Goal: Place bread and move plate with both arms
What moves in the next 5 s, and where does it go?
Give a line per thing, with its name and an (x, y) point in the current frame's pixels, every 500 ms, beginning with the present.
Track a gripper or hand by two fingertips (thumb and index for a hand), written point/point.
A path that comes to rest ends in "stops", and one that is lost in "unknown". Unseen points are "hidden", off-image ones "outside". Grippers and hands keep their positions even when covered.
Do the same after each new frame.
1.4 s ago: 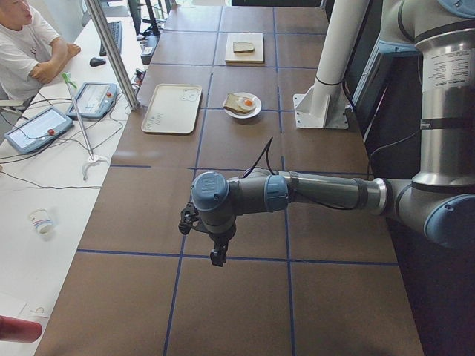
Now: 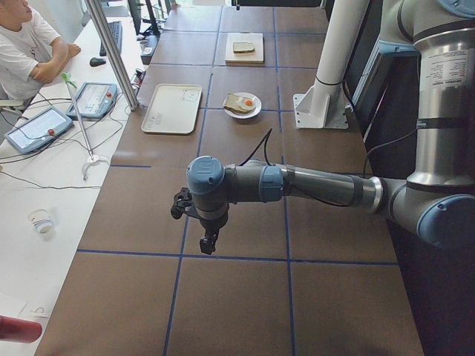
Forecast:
plain bread slice: (243, 47) (243, 47) (243, 47) (243, 47) (243, 47) (243, 47) (243, 47) (242, 47) (229, 52) (228, 66) (232, 84)
robot's right gripper: (238, 15)/(236, 11) (237, 34)/(237, 31) (241, 45)/(241, 42) (245, 47)/(244, 45) (246, 48)/(245, 46) (246, 49)/(246, 47) (246, 48)/(246, 48) (245, 44)/(245, 44) (233, 44)/(233, 44) (225, 65)/(225, 65) (234, 88)/(234, 87)

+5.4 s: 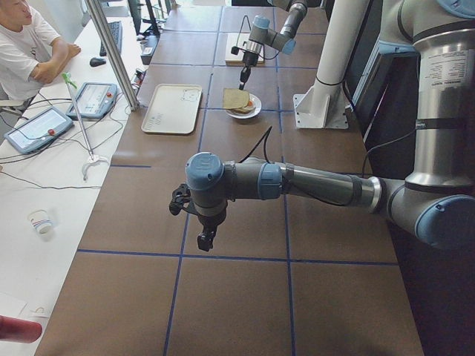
robot's left gripper: (210, 246)/(221, 221) (210, 245)/(221, 220) (209, 245)/(220, 220) (198, 239)/(212, 216) (190, 230)/(205, 209) (196, 214)/(211, 195) (216, 182)/(221, 162) (234, 142)/(234, 124) (248, 121)/(247, 104) (248, 118)/(248, 106) (248, 118)/(247, 110)
robot's right gripper: (241, 93)/(241, 93) (243, 94)/(243, 93) (246, 97)/(247, 96) (237, 85)/(241, 80) (222, 54)/(223, 47) (225, 24)/(222, 17) (241, 10)/(238, 3) stops

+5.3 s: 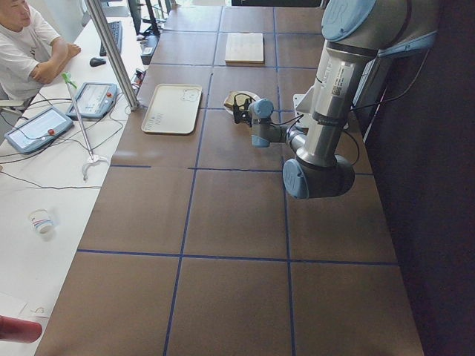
plain bread slice: (239, 101) (239, 100) (239, 100) (238, 99) (222, 98) (204, 96) (186, 94) (177, 98) (168, 101) stops
white plate with toast and fried egg: (243, 104) (243, 104) (243, 104) (242, 103) (226, 102) (208, 100) (189, 98) (180, 100) (171, 103) stops
human hand on the left: (37, 67)/(30, 74) (37, 67)/(30, 74) (37, 67)/(30, 74) (37, 67)/(30, 74) (37, 67)/(30, 74) (37, 67)/(30, 74) (37, 67)/(30, 74) (37, 67)/(30, 74) (37, 67)/(30, 74) (38, 66)/(35, 75) (37, 55)/(35, 61)
robot's left gripper: (247, 118)/(246, 110) (246, 119)/(245, 111) (245, 118)/(244, 112) (245, 117)/(244, 113) (241, 108)/(241, 108) (224, 101)/(224, 100) (196, 104)/(196, 103) (182, 111)/(181, 110) (180, 114)/(175, 102) (185, 124)/(178, 107) (178, 154)/(178, 135)

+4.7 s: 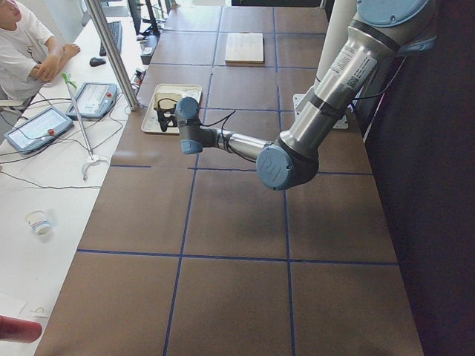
human hand on the left: (39, 65)/(36, 76) (36, 47)/(34, 50) (33, 28)/(31, 25) outside outside outside outside outside (40, 56)/(46, 56) (45, 51)/(51, 51) (44, 55)/(48, 57)
human hand on the right: (72, 45)/(79, 47) (72, 45)/(79, 47) (72, 44)/(79, 47) (69, 44)/(75, 47) (62, 53)/(68, 54) (55, 63)/(61, 62) (52, 67)/(58, 66) (52, 67)/(58, 65) (52, 67)/(58, 65) (51, 57)/(56, 58) (62, 50)/(67, 53)
robot's left gripper: (182, 134)/(178, 116) (172, 172)/(176, 153) (155, 213)/(167, 194) (146, 236)/(162, 216) (199, 250)/(210, 226) (220, 257)/(228, 232) stops

